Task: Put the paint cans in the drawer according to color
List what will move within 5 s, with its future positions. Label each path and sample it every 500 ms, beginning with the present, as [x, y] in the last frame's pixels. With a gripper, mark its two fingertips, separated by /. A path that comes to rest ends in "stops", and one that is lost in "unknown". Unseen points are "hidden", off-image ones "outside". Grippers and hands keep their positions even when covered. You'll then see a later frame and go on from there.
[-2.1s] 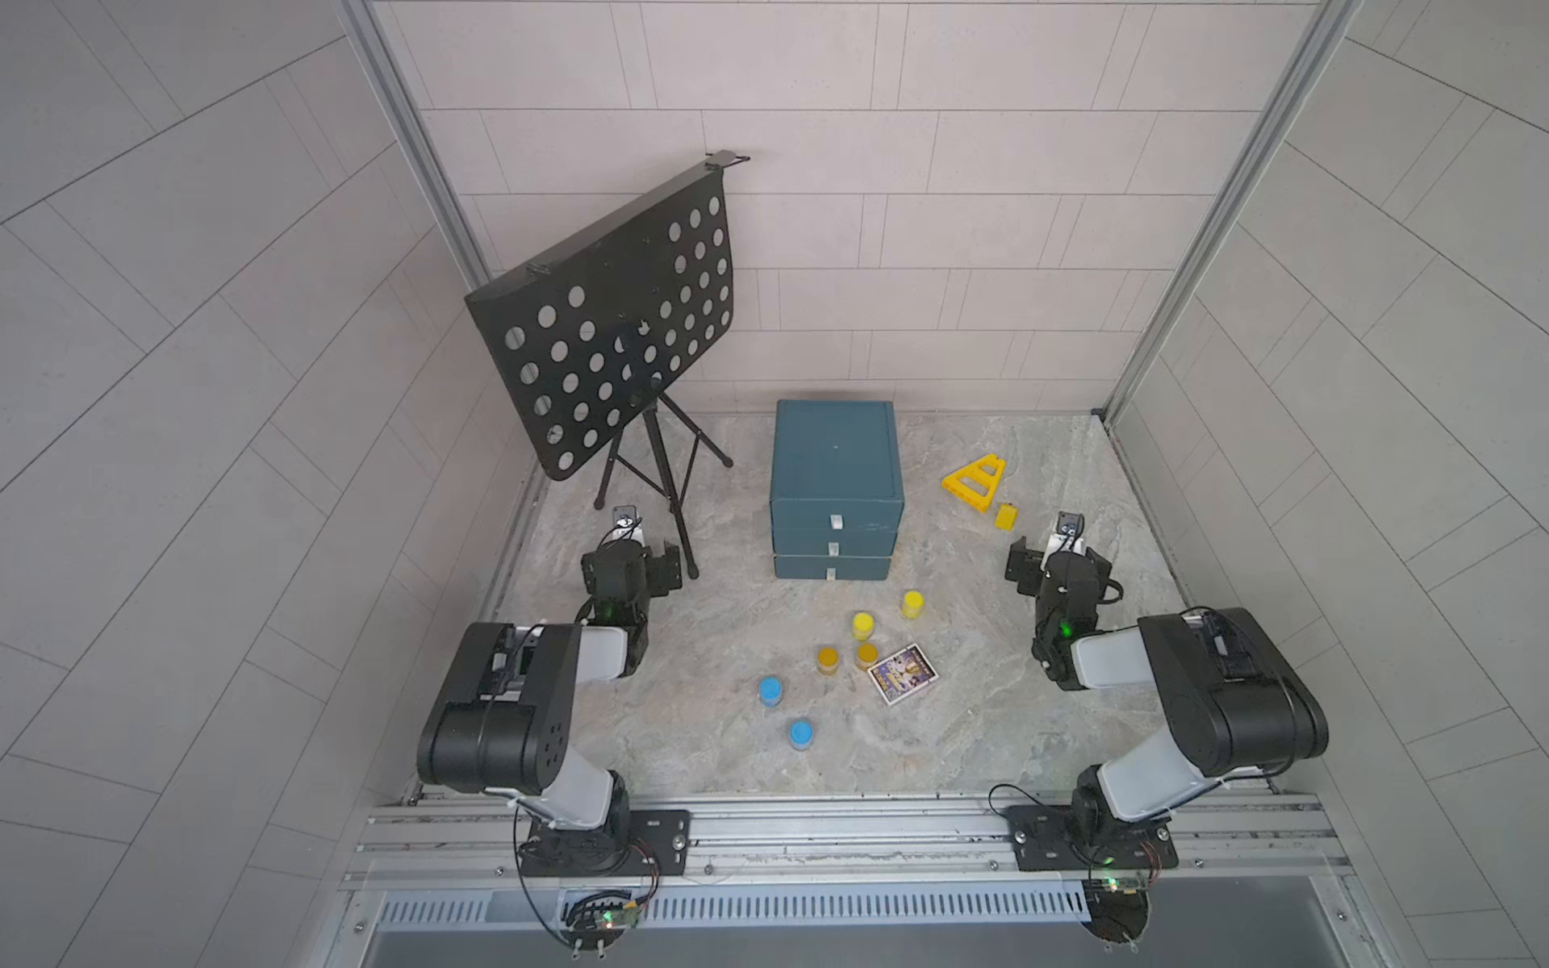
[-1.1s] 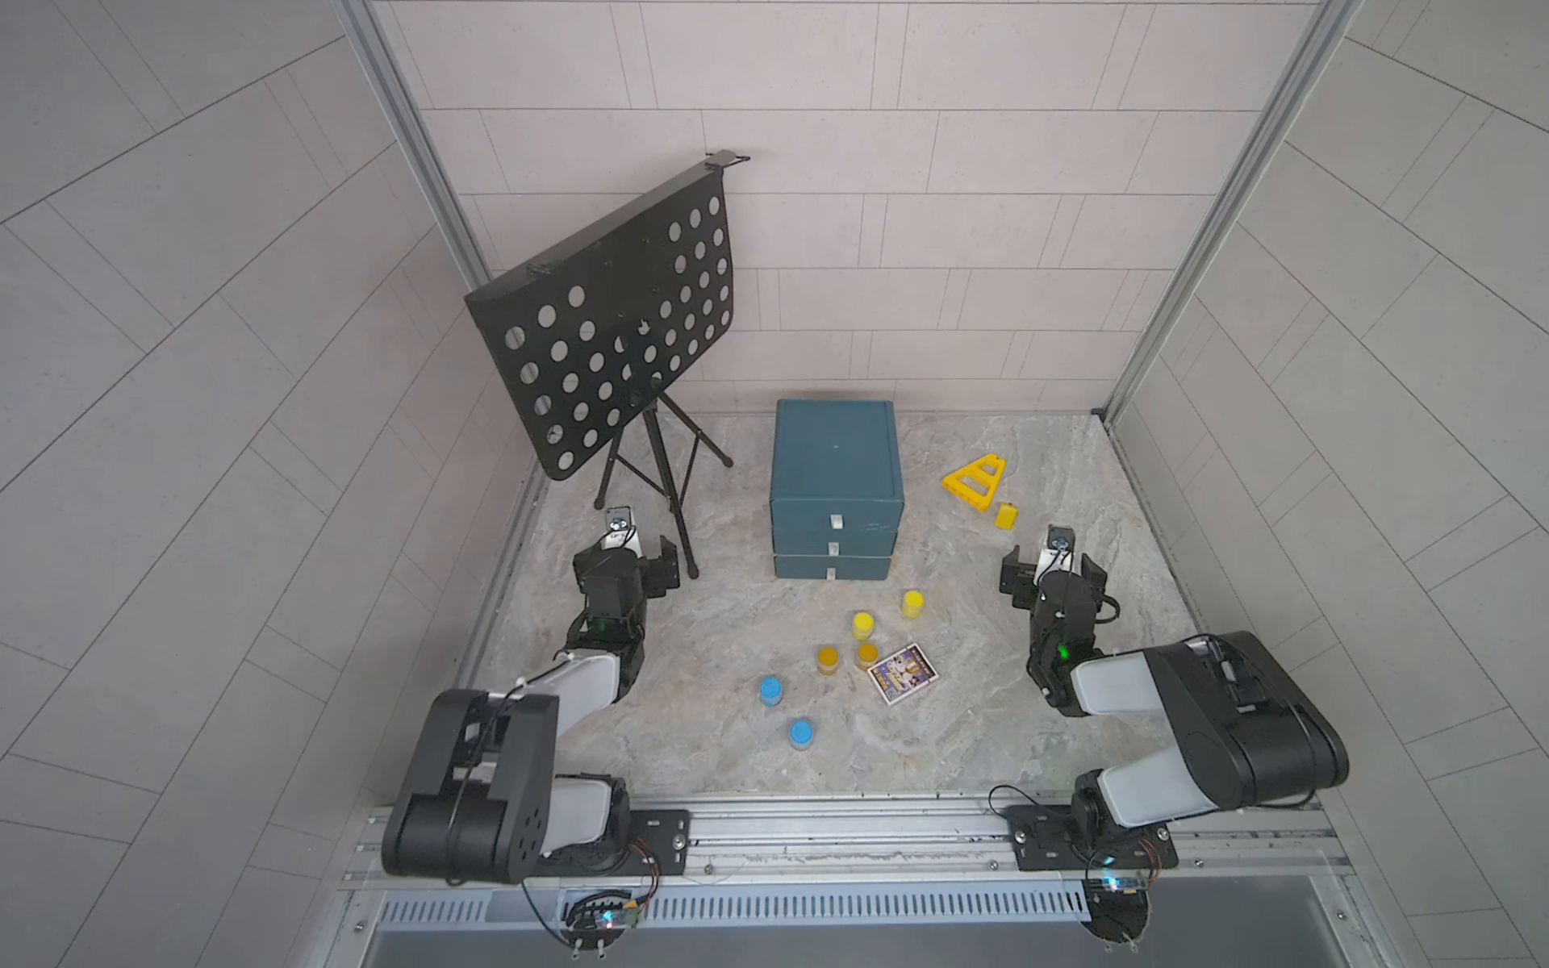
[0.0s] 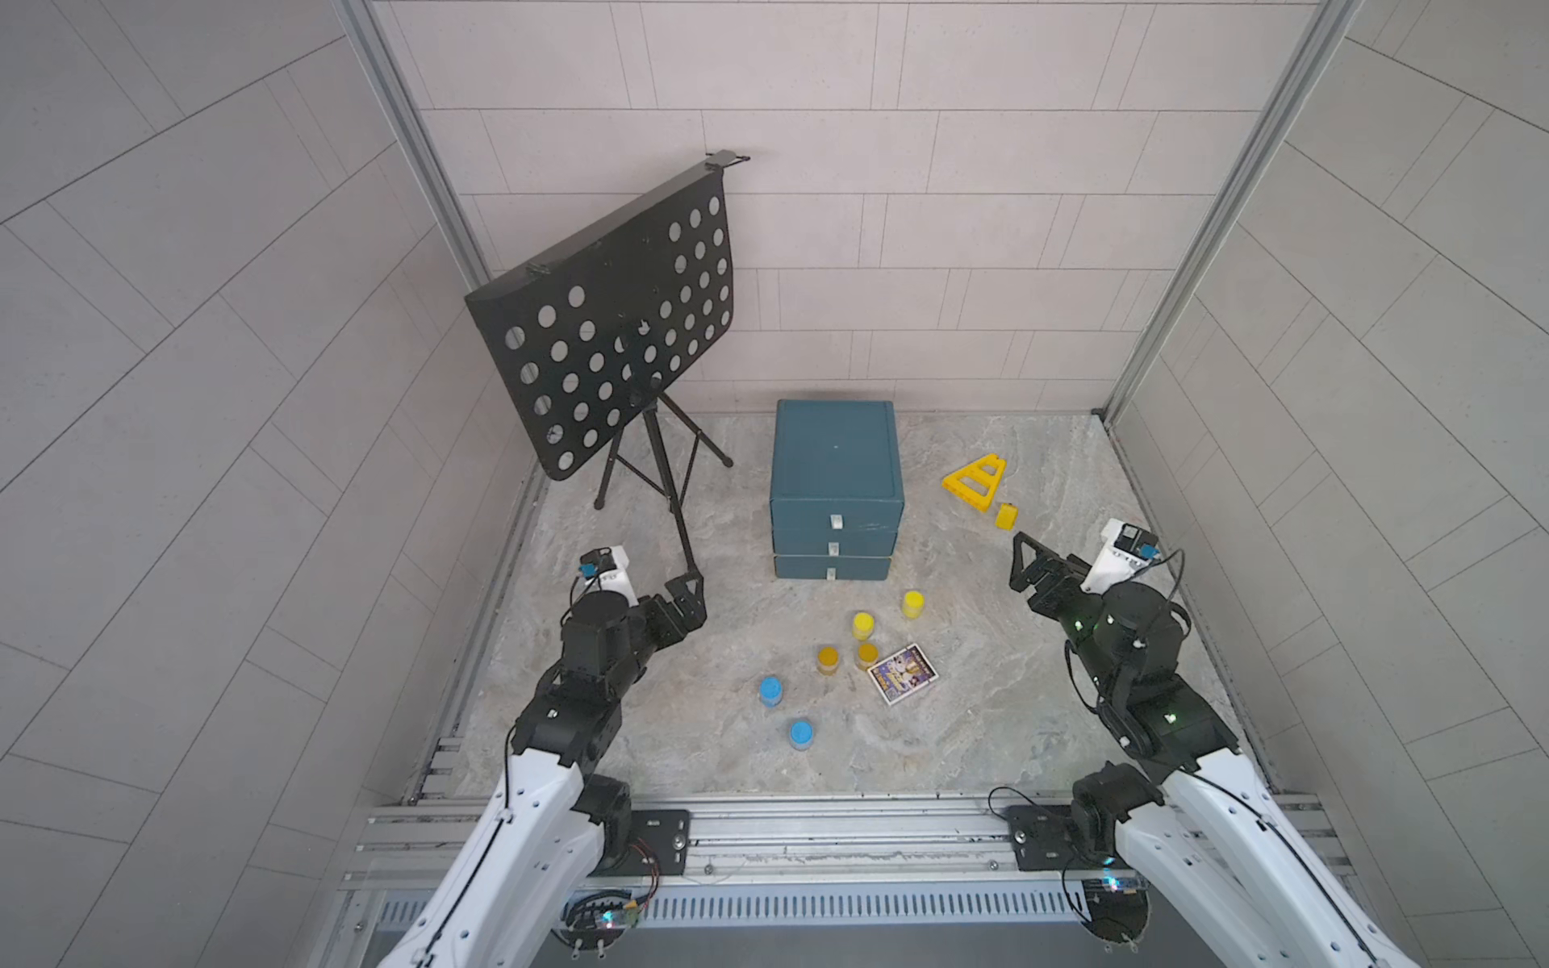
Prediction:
left gripper: [636, 590]/[695, 574] [668, 591]/[741, 579] [648, 599]/[750, 587] [616, 611]/[720, 595] [612, 617]/[714, 603] [612, 617]/[714, 603] [612, 617]/[713, 602] stops
right gripper: [1019, 535]/[1050, 571] [970, 553]/[986, 580] [902, 563]/[914, 575] [844, 542]/[855, 542] [829, 530]/[839, 528] [825, 521]/[835, 518] stops

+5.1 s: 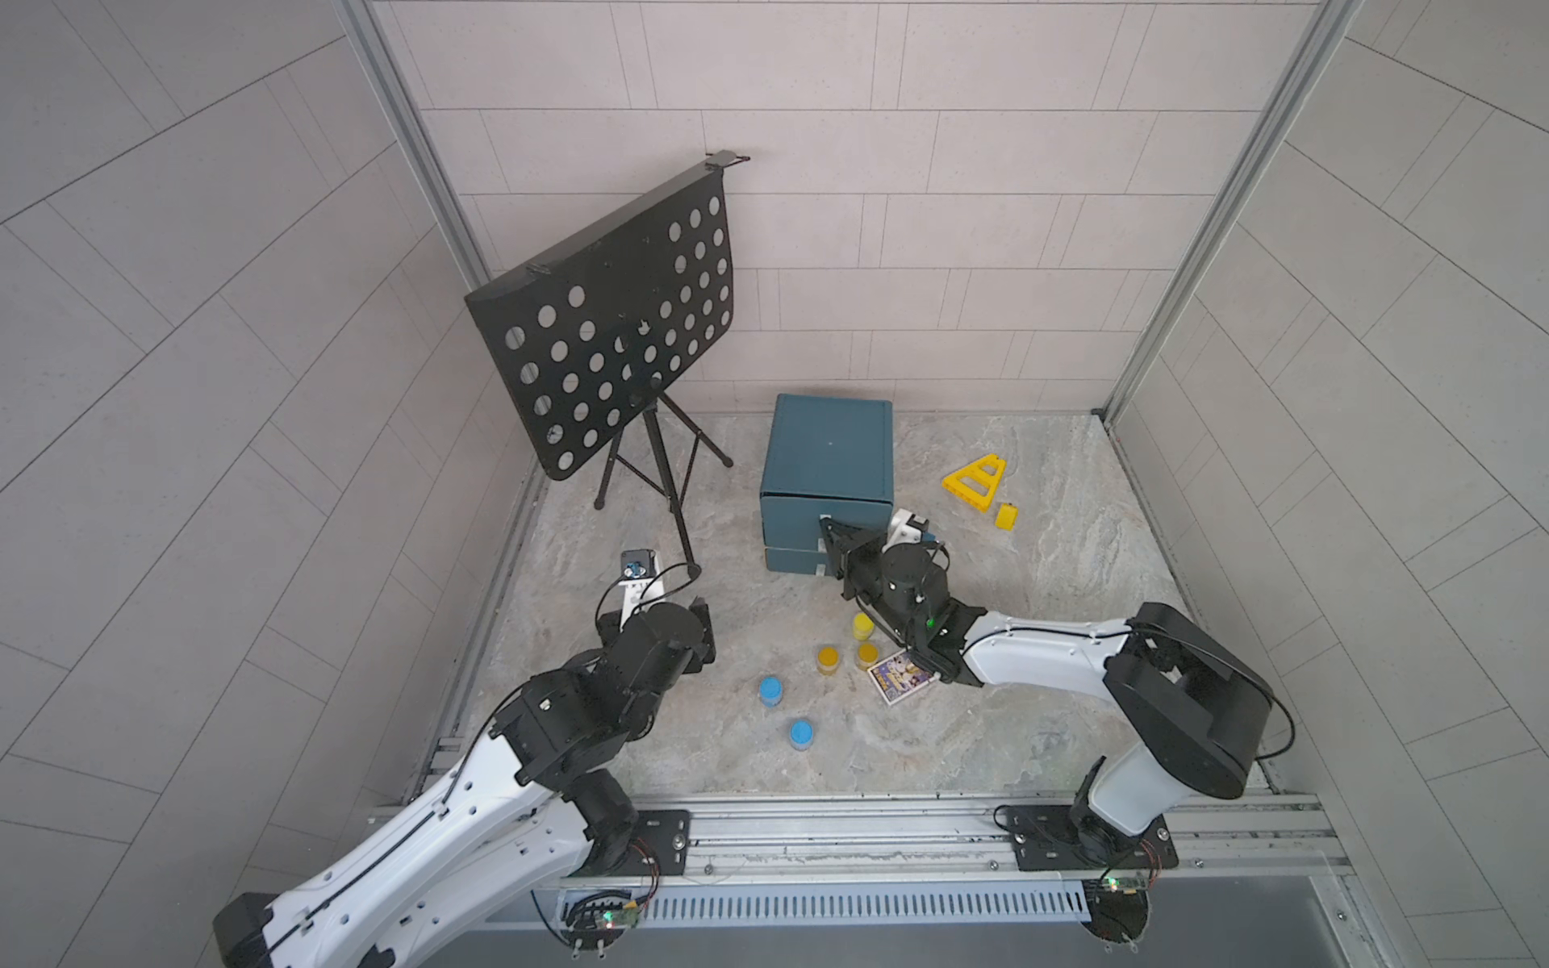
teal drawer with white pull tab: [828, 477] [837, 506] [845, 523] [848, 535] stops
left gripper: [603, 615]/[702, 598] [608, 617]/[707, 607] [576, 605]/[682, 593] [573, 605]/[679, 595] [570, 606]/[677, 595] [567, 608]/[675, 595] stops
right gripper: [821, 520]/[828, 518] [835, 561]/[842, 559] [849, 583]/[857, 581] [851, 599]/[860, 596] [873, 610]/[886, 605] [907, 618]/[926, 610] [941, 627]/[966, 615] [898, 617]/[939, 605] [897, 610]/[932, 604] [898, 606]/[928, 602] [918, 600]/[942, 595]

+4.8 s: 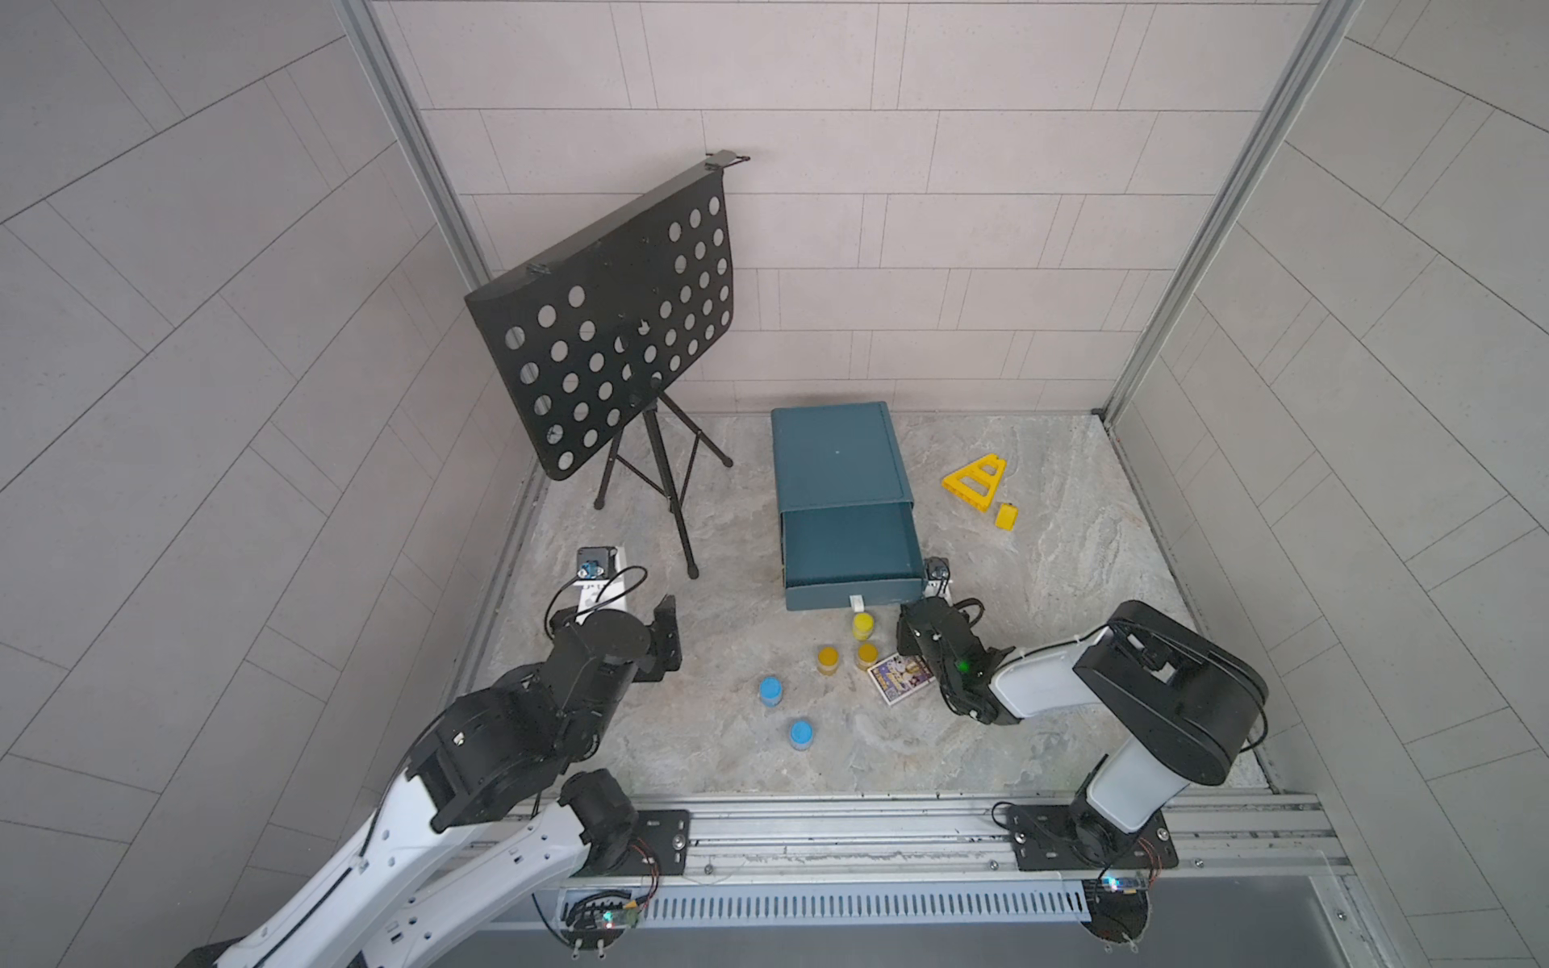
yellow paint can: [915, 603] [954, 590] [962, 558] [908, 540] [847, 544] hidden hidden [837, 544] [837, 542] [837, 528] [833, 515]
right gripper: [903, 605]/[927, 600] [941, 593]/[966, 588] [950, 560]/[974, 555] [897, 544]/[921, 538] [836, 547]/[861, 539] [827, 545]/[857, 538] [834, 543]/[868, 536] [889, 559]/[928, 550] [895, 648]/[934, 636] [848, 627]/[886, 621] [839, 619]/[878, 616]

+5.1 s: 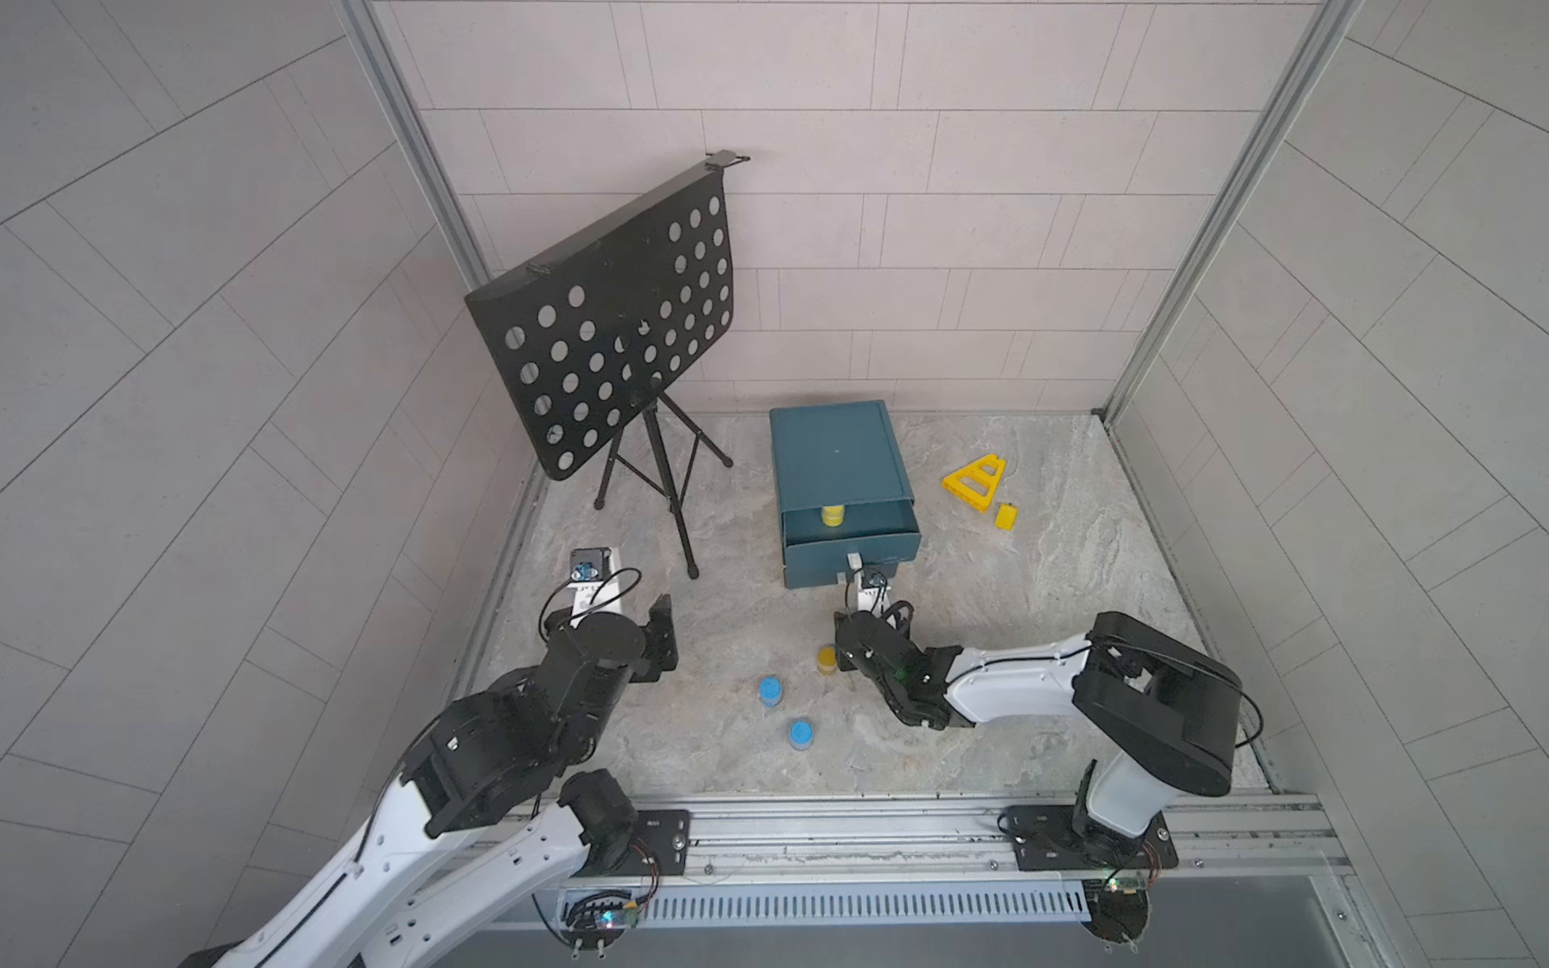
yellow paint can: hidden hidden [857, 622] hidden hidden [946, 583] hidden hidden hidden [968, 595] hidden
right gripper: [837, 617]/[876, 615] [842, 617]/[871, 615] [842, 627]/[869, 617] [840, 626]/[867, 614] [899, 602]/[924, 595] [952, 587]/[976, 581] [968, 590]/[993, 583] [955, 591]/[984, 585] [958, 575]/[994, 570] [912, 522]/[948, 517] [871, 568]/[906, 559]

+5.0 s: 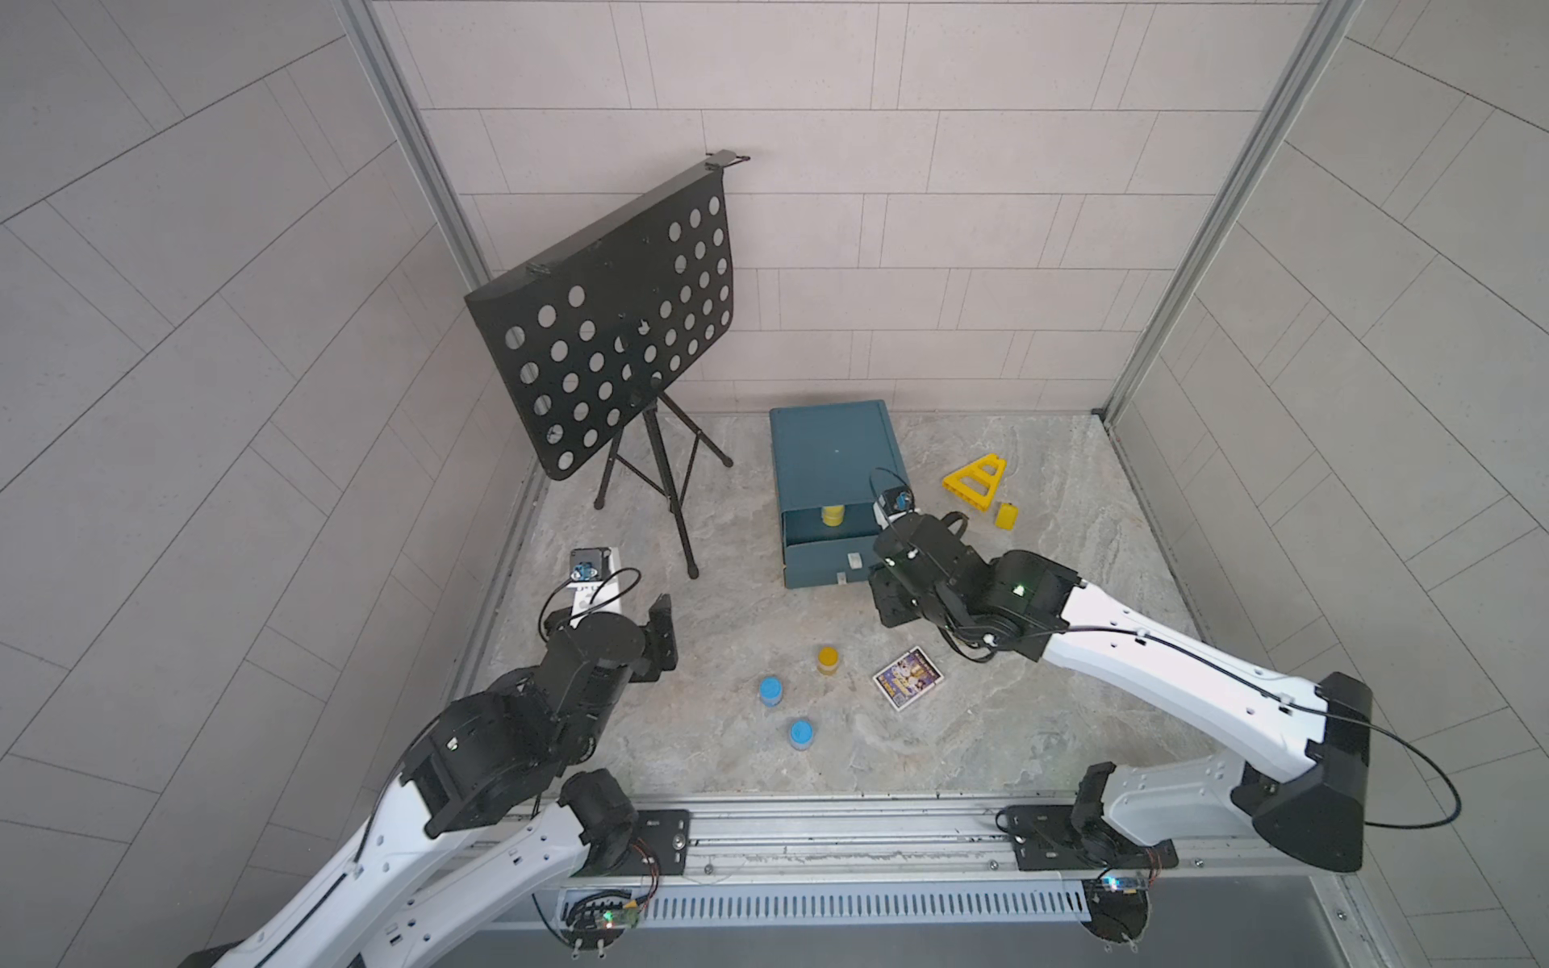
left gripper: [552, 610]/[663, 595] [550, 612]/[661, 595] [548, 613]/[660, 595] [545, 615]/[658, 595] [545, 615]/[658, 595] [563, 610]/[673, 596] [624, 593]/[720, 594] [677, 584]/[756, 590] [703, 593]/[770, 606] [708, 596]/[769, 627] [689, 598]/[751, 630]
right gripper: [869, 571]/[903, 561] [833, 567]/[866, 559] [831, 566]/[855, 559] [835, 569]/[850, 564] [848, 592]/[860, 588] [905, 591]/[927, 586] [963, 586]/[997, 584] [955, 593]/[990, 594] [948, 593]/[981, 595] [947, 593]/[974, 595] [941, 572]/[966, 573]

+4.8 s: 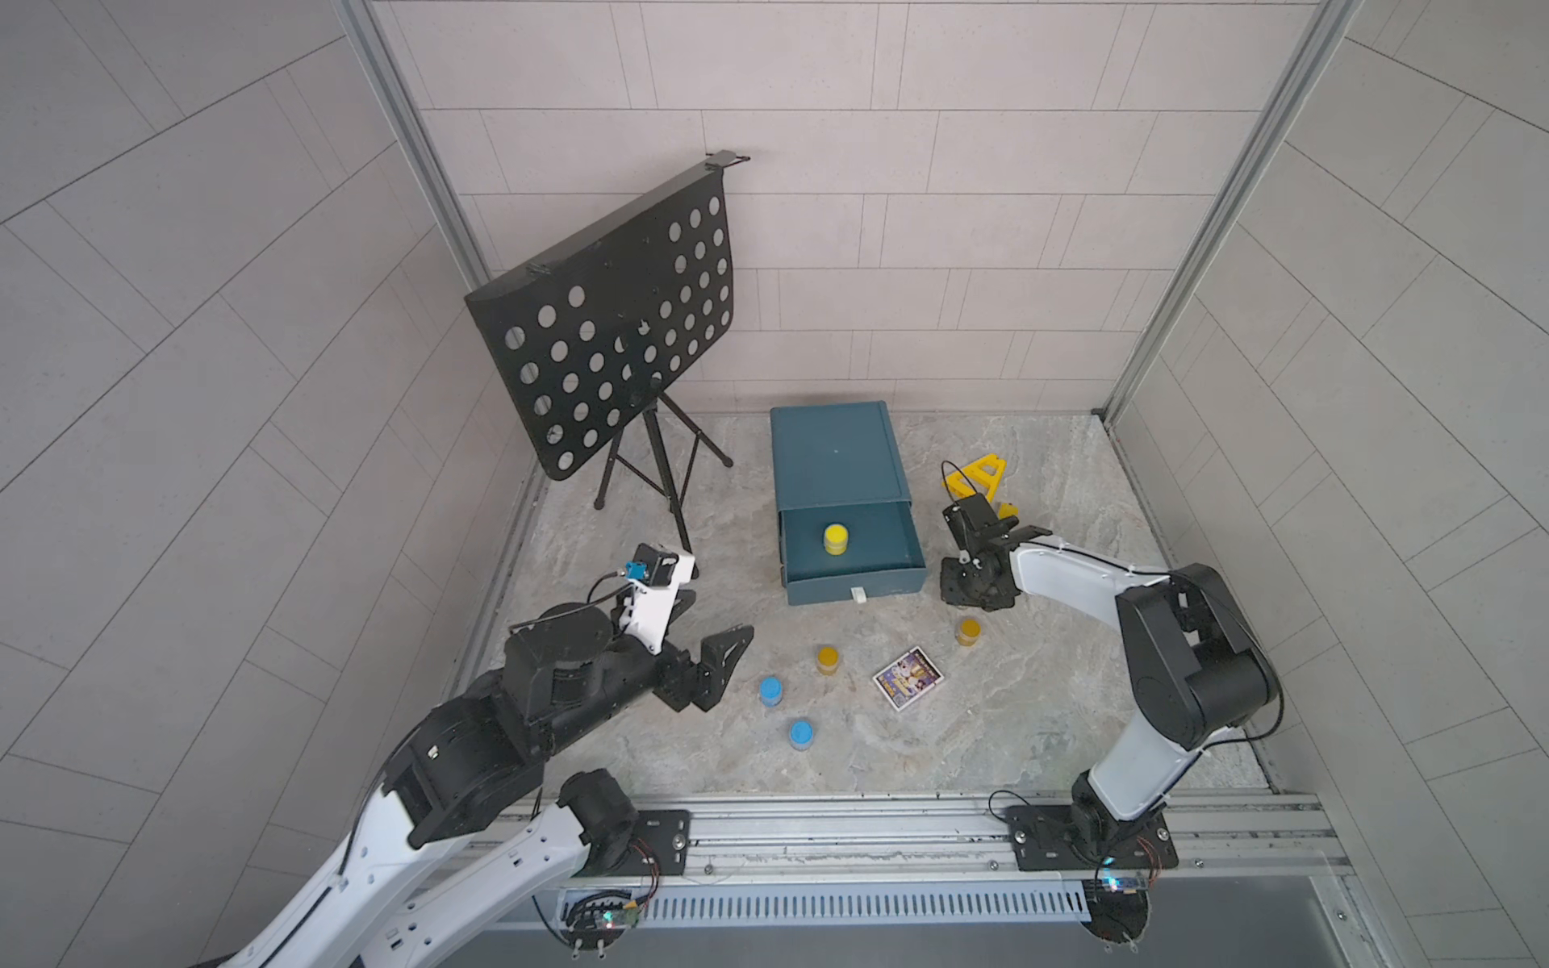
teal drawer with white pull tab: [847, 535] [847, 535] [847, 535] [847, 535] [847, 535] [847, 534] [845, 528] [840, 496] [837, 477] [833, 459] [835, 459]
right gripper: [949, 593]/[973, 595] [933, 548]/[957, 547] [894, 544]/[918, 541] [867, 554]/[893, 549] [873, 548]/[905, 542] [887, 581]/[920, 572] [837, 603]/[871, 595] [825, 554]/[859, 549] [818, 535]/[852, 530] stops

